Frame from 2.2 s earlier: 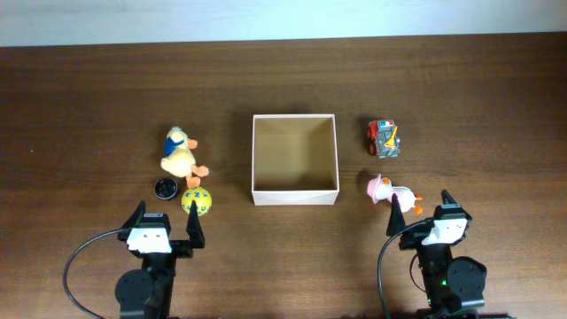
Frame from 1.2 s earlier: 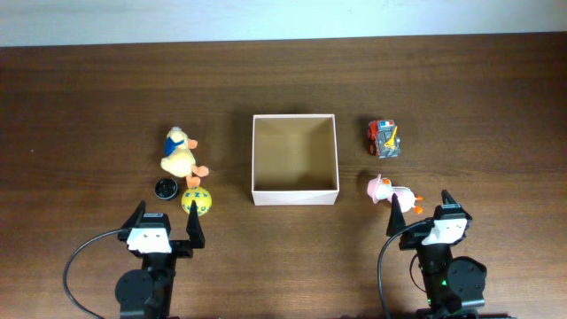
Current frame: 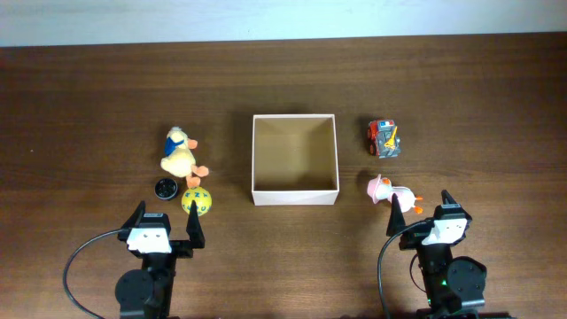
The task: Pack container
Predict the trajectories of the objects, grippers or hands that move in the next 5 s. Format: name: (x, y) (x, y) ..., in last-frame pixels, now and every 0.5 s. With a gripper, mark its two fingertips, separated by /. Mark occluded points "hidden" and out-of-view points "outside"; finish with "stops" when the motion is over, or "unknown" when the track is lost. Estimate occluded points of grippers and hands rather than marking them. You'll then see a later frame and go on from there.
yellow plush duck with blue scarf: (183, 157) (183, 157) (183, 157) (183, 157) (183, 157) (183, 157) (183, 157) (183, 157) (182, 157) (187, 152) (216, 122)
robot's left gripper: (145, 203)/(192, 202) (145, 203)/(192, 202) (145, 203)/(192, 202) (145, 203)/(192, 202) (145, 203)/(192, 202) (142, 202)/(189, 200) (102, 162)/(156, 151) (152, 147)/(193, 140) (161, 157)/(200, 151) (172, 163)/(181, 161) (173, 90)/(178, 89)

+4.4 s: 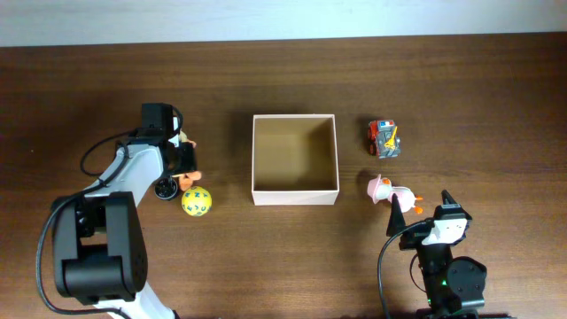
yellow plush duck with blue scarf: (181, 159) (211, 128) (240, 97) (262, 112) (271, 128) (274, 133) (271, 134) (268, 136) (265, 137) (267, 140) (268, 142)
robot's left gripper: (163, 166)/(192, 162) (172, 111)/(176, 111) (235, 91)/(241, 91) (263, 121)/(269, 121) (268, 134)/(275, 134) (270, 135)/(276, 135) (268, 137)/(274, 137) (262, 139)/(268, 139) (261, 139)/(268, 140) (266, 143)/(273, 144) (265, 145)/(272, 146)

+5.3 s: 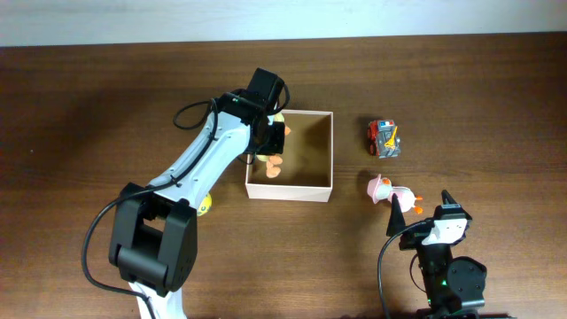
yellow plush duck with blue scarf: (268, 144) (268, 144) (269, 143) (270, 138) (270, 132) (274, 157) (274, 165) (274, 165) (274, 165) (274, 164) (274, 159)
robot's left gripper: (265, 146)/(272, 146) (265, 147)/(272, 147) (261, 142)/(280, 143) (259, 142)/(281, 144) (261, 130)/(282, 131) (257, 133)/(284, 135) (269, 134)/(270, 134) (265, 137)/(280, 138) (265, 141)/(280, 143) (267, 147)/(278, 148) (273, 144)/(273, 144)

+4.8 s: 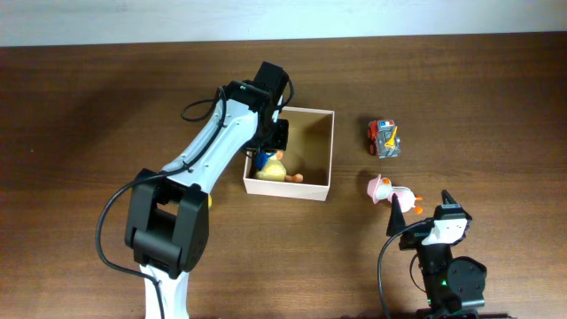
yellow plush duck with blue scarf: (274, 164) (275, 151) (274, 145) stops
robot's left gripper: (272, 147)/(273, 147) (274, 127)/(274, 127) (271, 125)/(271, 125) (270, 125)/(270, 125) (264, 125)/(265, 125) (256, 119)/(271, 127) (216, 98)/(258, 117) (175, 145)/(221, 142) (178, 171)/(218, 156) (166, 162)/(207, 149) (116, 142)/(160, 122)

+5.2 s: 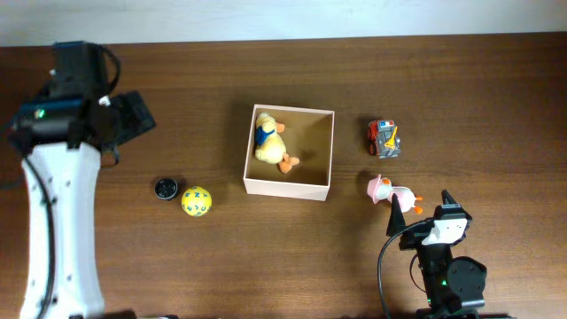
robot's left gripper: (92, 143)/(140, 119) (141, 189)/(177, 166) (152, 199)/(183, 172) (153, 204)/(182, 175) (149, 207)/(176, 178) (150, 203)/(176, 176) (152, 201)/(176, 175) (160, 204)/(182, 179) (160, 206)/(181, 183) (158, 197)/(175, 177) (161, 197)/(181, 177)

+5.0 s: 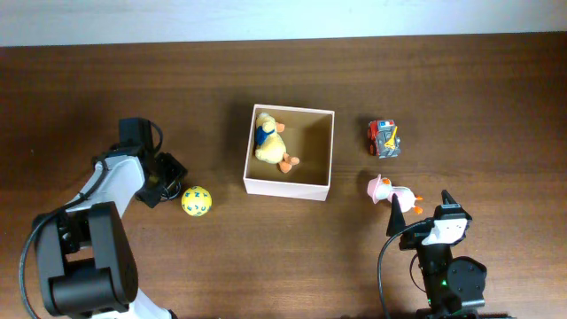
small round black cap: (170, 189) (170, 189) (169, 190) (168, 190) (166, 189) (162, 173) (158, 152) hidden hidden (266, 153) (263, 162)
robot's left gripper: (161, 197)/(181, 177) (162, 199)/(182, 179) (162, 202)/(179, 186) (162, 202)/(179, 187) (158, 193)/(176, 180) (158, 192)/(174, 180) (163, 124)/(182, 115) (220, 107)/(241, 104) (254, 136)/(276, 139) (258, 148)/(280, 152) (258, 160)/(278, 167)

